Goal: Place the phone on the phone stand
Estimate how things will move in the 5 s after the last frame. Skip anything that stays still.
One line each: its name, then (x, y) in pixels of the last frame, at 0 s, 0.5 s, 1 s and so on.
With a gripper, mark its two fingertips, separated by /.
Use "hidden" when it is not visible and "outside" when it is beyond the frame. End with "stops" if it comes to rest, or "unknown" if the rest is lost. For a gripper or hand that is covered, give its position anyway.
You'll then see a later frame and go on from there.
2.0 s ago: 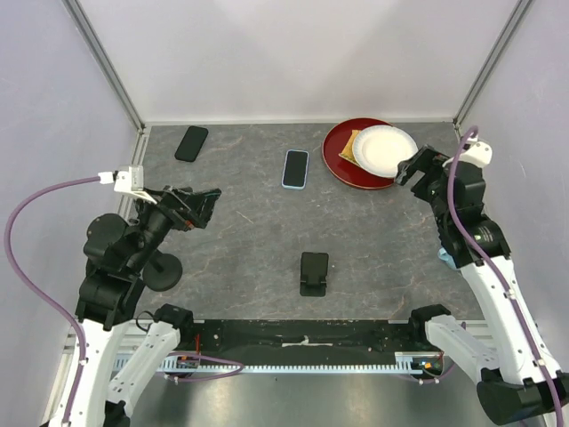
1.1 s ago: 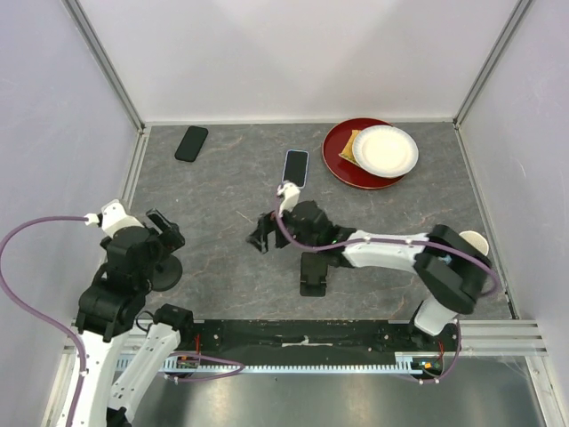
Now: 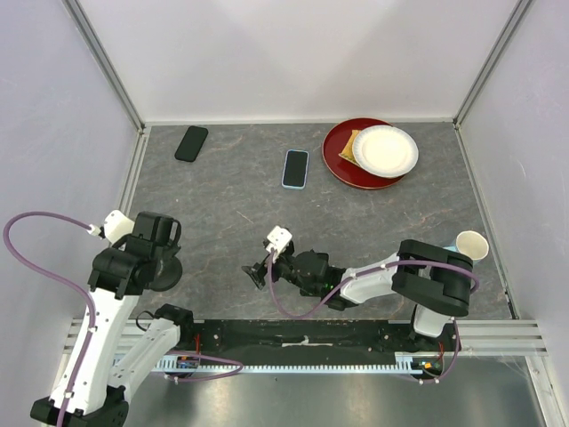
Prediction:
black round-base phone stand: (157, 263) (158, 261) (160, 254) (197, 229) (239, 216) (250, 213) stops
robot's left gripper: (153, 264)/(168, 247) (147, 271)/(160, 251) (149, 262)/(150, 261) (173, 233)/(173, 233) (218, 217)/(219, 217) (198, 196)/(225, 194) (181, 153)/(200, 141) (186, 141)/(203, 130) (167, 152)/(184, 140) (180, 158)/(199, 148) (188, 164)/(206, 158)
robot's right gripper: (243, 265)/(263, 242) (247, 260)/(269, 237) (245, 261)/(266, 237) (245, 260)/(266, 236) (254, 252)/(276, 231) (254, 251)/(276, 230) (256, 250)/(278, 229) (262, 248)/(283, 227) (258, 250)/(278, 229) stops

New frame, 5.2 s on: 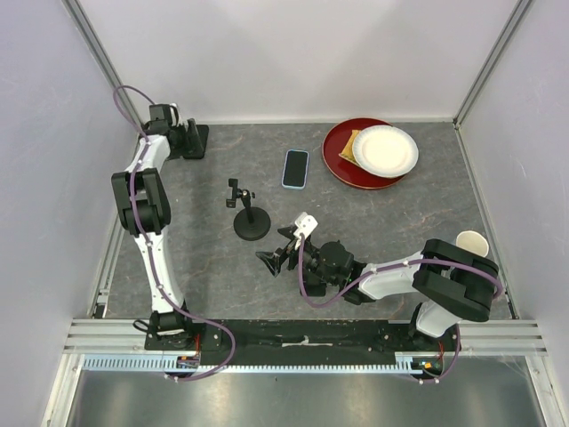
black phone: (196, 142) (196, 142) (197, 142) (200, 142) (200, 142) (199, 145) (195, 163) (192, 179) (191, 180) (187, 190) (212, 189)
robot's left gripper: (181, 156)/(202, 149) (184, 148)/(204, 140) (189, 154)/(211, 148) (193, 155)/(214, 152) (193, 156)/(214, 152) (195, 156)/(212, 152) (189, 187)/(206, 181) (183, 191)/(206, 180) (181, 187)/(202, 175) (181, 193)/(197, 184) (166, 156)/(182, 142)
robot's right gripper: (257, 252)/(277, 230) (257, 253)/(276, 231) (256, 252)/(276, 231) (256, 252)/(276, 231) (257, 252)/(276, 231) (251, 250)/(271, 228) (244, 238)/(267, 216) (247, 227)/(272, 206) (252, 233)/(276, 211) (257, 229)/(282, 208) (267, 239)/(293, 222)

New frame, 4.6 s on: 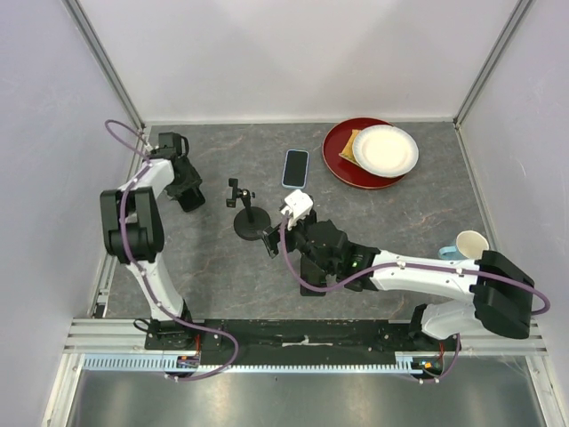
black phone: (186, 193) (222, 187) (258, 181) (273, 192) (286, 200) (298, 208) (313, 209) (306, 202) (298, 195) (297, 200) (301, 217)
robot's left gripper: (179, 196)/(195, 186) (176, 145)/(193, 135) (250, 176)/(262, 191) (268, 189)/(278, 210) (276, 197)/(286, 218) (276, 197)/(283, 209) (270, 181)/(285, 204) (270, 177)/(278, 192) (283, 192)/(279, 200) (282, 208)/(282, 209) (286, 220)/(286, 221)
robot's right gripper: (260, 230)/(285, 210) (269, 238)/(296, 222) (288, 211)/(317, 201) (291, 184)/(317, 170) (279, 196)/(298, 189) (293, 198)/(294, 198) (325, 205)/(327, 204) (339, 185)/(339, 184) (317, 188)/(318, 187) (303, 197)/(320, 185) (309, 242)/(326, 217)

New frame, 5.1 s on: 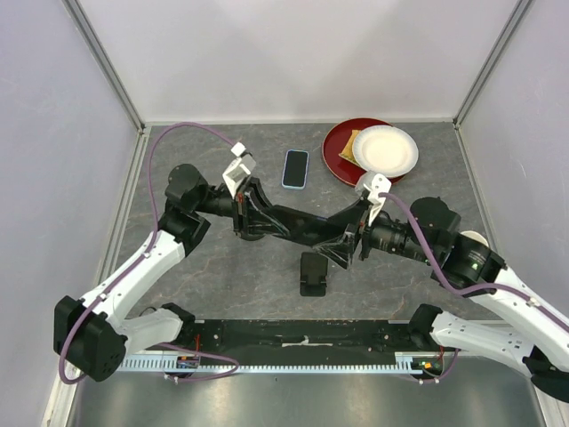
black phone: (303, 226) (300, 234) (298, 232) (302, 219) (297, 219) (291, 219) (286, 222) (283, 230) (206, 193) (155, 179) (147, 182)
robot's left gripper: (290, 229)/(290, 230) (292, 242)/(292, 243) (295, 220)/(290, 238) (290, 206)/(285, 222) (285, 207)/(282, 213) (285, 205)/(279, 214) (283, 208)/(281, 211) (280, 218)/(279, 219) (196, 172)/(198, 173) (147, 174)/(150, 174) (137, 177)/(140, 176)
robot's right gripper: (313, 245)/(327, 219) (311, 250)/(312, 248) (304, 249)/(305, 247) (306, 226)/(307, 223) (288, 233)/(289, 231) (286, 228)/(287, 226) (280, 229)/(281, 227) (277, 243)/(289, 226) (292, 239)/(311, 227) (227, 235)/(258, 223) (213, 215)/(247, 210)

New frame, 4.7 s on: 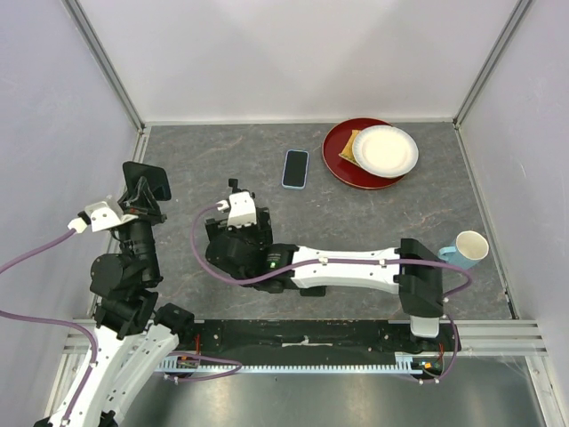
black phone: (147, 181) (148, 182) (149, 183) (160, 181) (173, 180) (192, 181) (211, 183) (228, 182) (245, 175) stops
robot's left gripper: (139, 176)/(142, 176) (138, 178)/(141, 177) (141, 178)/(144, 177) (150, 176)/(152, 175) (167, 173)/(169, 173) (189, 173)/(191, 173) (207, 175)/(210, 176) (223, 177)/(225, 178) (248, 171)/(249, 173) (234, 165)/(236, 167) (231, 168)/(232, 169)
robot's right gripper: (222, 225)/(255, 218) (222, 204)/(254, 201) (240, 210)/(254, 205) (259, 205)/(267, 200) (257, 198)/(265, 193) (259, 196)/(263, 193) (265, 186)/(265, 186) (266, 182)/(279, 166) (298, 171)/(317, 157) (282, 194)/(290, 183) (270, 198)/(278, 187)

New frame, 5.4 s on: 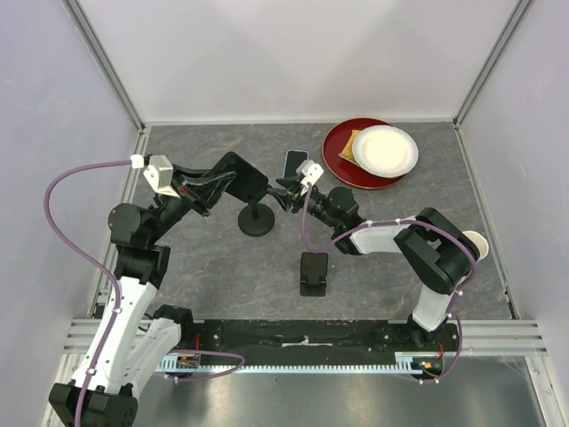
black phone: (242, 178) (243, 178) (251, 182) (262, 189) (281, 203) (287, 193) (285, 191) (281, 192) stops
robot's left gripper: (232, 168)/(233, 170) (234, 169)/(235, 170) (238, 171)/(240, 172) (255, 178)/(256, 180) (279, 198)/(279, 200) (289, 182)/(289, 184) (285, 185)/(285, 187) (282, 185)/(282, 187) (279, 186)/(279, 188) stops

